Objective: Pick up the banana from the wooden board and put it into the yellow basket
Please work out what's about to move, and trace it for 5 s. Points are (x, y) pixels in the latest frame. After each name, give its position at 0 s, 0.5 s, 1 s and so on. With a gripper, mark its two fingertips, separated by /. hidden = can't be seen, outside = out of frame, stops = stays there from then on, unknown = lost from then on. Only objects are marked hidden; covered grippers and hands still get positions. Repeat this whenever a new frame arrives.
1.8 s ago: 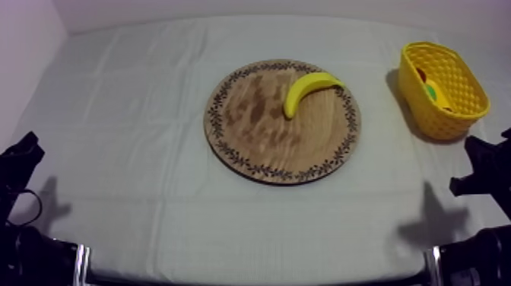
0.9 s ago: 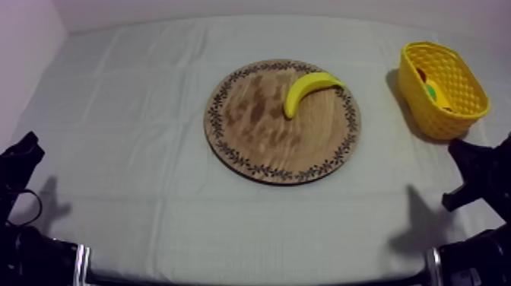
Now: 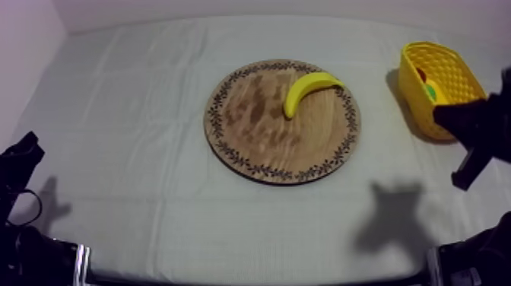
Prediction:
robot's right gripper: (439, 111)/(439, 111) (392, 46)/(392, 45) (341, 13)/(341, 13) (323, 13)/(323, 11) (321, 3)/outside (328, 29)/outside (326, 55)/(313, 4) (317, 93)/(305, 48) (307, 102)/(296, 62) (306, 105)/(295, 67) (304, 99)/(299, 82)

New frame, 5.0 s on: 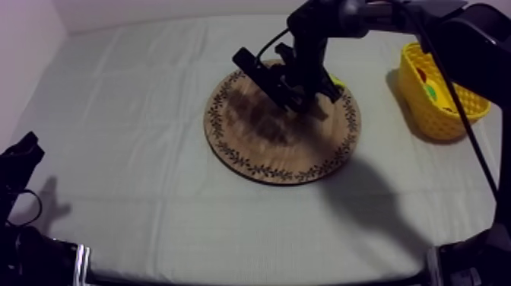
yellow banana: (309, 87) (316, 61) (322, 35) (332, 22) (362, 23) (402, 19) (443, 28) (450, 46) (447, 66) (443, 86) (441, 94)
robot's right gripper: (304, 99)/(299, 82) (304, 87)/(299, 70) (312, 41)/(309, 21) (325, 29)/(325, 8) (350, 28)/(357, 10) (393, 21)/(406, 10) (438, 30)/(453, 24) (444, 45)/(458, 40) (430, 79)/(447, 74) (421, 77)/(457, 69) (423, 38)/(460, 30)

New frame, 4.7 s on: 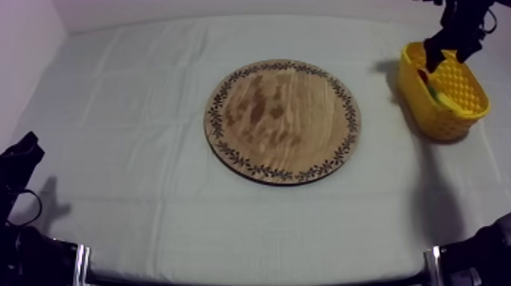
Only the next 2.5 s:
robot's right gripper: (423, 64)/(460, 56) (419, 26)/(456, 19) (435, 15)/(459, 12) (449, 38)/(457, 36) (466, 77)/(467, 76) (463, 129)/(464, 129)

